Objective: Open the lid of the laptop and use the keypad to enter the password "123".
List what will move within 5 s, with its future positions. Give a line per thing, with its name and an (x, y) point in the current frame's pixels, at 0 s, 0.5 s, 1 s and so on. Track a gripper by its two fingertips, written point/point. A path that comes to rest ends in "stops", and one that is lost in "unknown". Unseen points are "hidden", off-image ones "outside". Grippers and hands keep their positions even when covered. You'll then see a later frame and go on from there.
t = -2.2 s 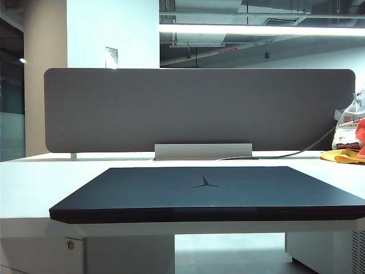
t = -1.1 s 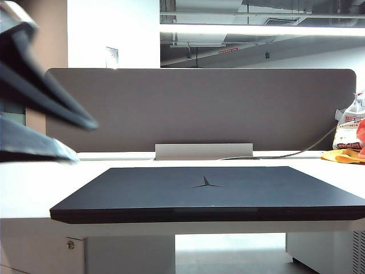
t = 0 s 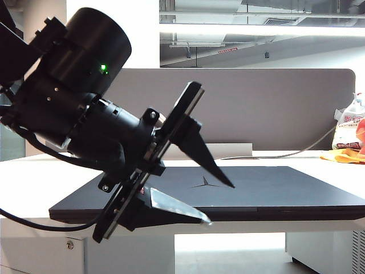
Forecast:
robot's left gripper: (211, 223)/(234, 191) (222, 219)/(244, 189) (213, 223)/(236, 195) (185, 226)/(203, 196) (223, 209)/(234, 183) (224, 204)/(230, 194) (234, 145)/(235, 143) (226, 204)/(244, 180) (207, 228)/(235, 192) (213, 214)/(228, 191) (218, 208)/(226, 197)

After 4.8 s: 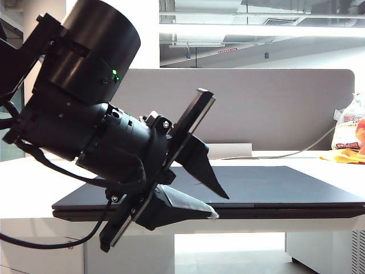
robot's left gripper: (216, 210)/(226, 197) (217, 179)/(224, 170) (193, 156)/(200, 149) (155, 94)/(156, 93) outside outside outside outside outside outside outside
robot's right gripper: outside outside outside outside outside (363, 30)/(363, 31) (317, 84)/(317, 84) (240, 109)/(253, 121) (238, 150)/(256, 174) (208, 154)/(227, 194) (186, 174)/(200, 212)

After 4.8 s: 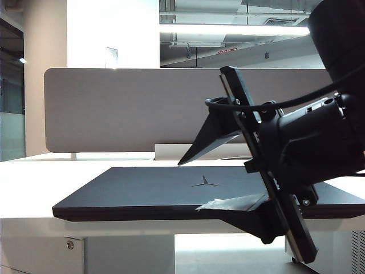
robot's right gripper: (181, 168)/(197, 210) (185, 179)/(199, 215) (185, 195)/(190, 207) (188, 173)/(188, 173) (209, 201)/(210, 202) (214, 197)/(222, 218) (203, 197)/(210, 216) (197, 203)/(202, 215) (194, 201)/(196, 208) (191, 195)/(192, 198) (189, 177)/(190, 180)

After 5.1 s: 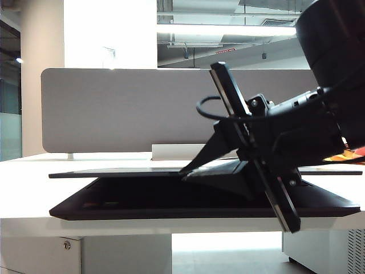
black laptop: (204, 193) (201, 161) (201, 146) (202, 137) (202, 132) stops
robot's right gripper: (186, 170)/(188, 172) (177, 114)/(178, 114) (188, 92)/(188, 93) (200, 67)/(200, 68) (202, 59)/(203, 60) (218, 73)/(219, 74) (219, 79)/(220, 79) (225, 70)/(226, 71) (220, 62)/(221, 63) (226, 51)/(227, 52) (223, 23)/(224, 24)

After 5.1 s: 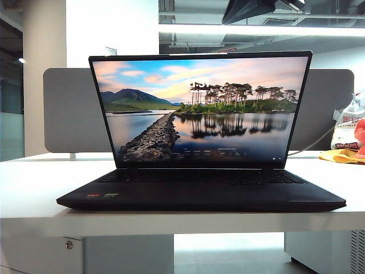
robot's right gripper: (220, 23)/(220, 23) (181, 54)/(182, 54) (191, 57)/(191, 57) (208, 54)/(209, 54) (195, 60)/(196, 60) (205, 58)/(205, 58) (205, 60)/(206, 61) (205, 59)/(205, 59) (215, 74)/(216, 75) (255, 125)/(256, 125) (271, 159)/(272, 159)

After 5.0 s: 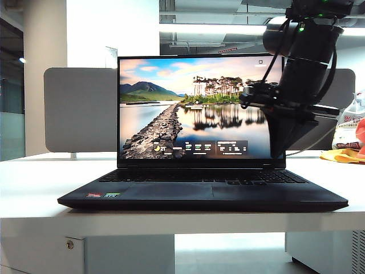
robot's right gripper: (272, 159)/(273, 159) (263, 172)/(264, 172) (262, 180)/(263, 180) (272, 171)/(273, 171) (273, 182)/(273, 182) (282, 163)/(283, 163) (284, 177)/(285, 177) (275, 125)/(275, 125) (309, 78)/(310, 78) (343, 72)/(344, 72) outside

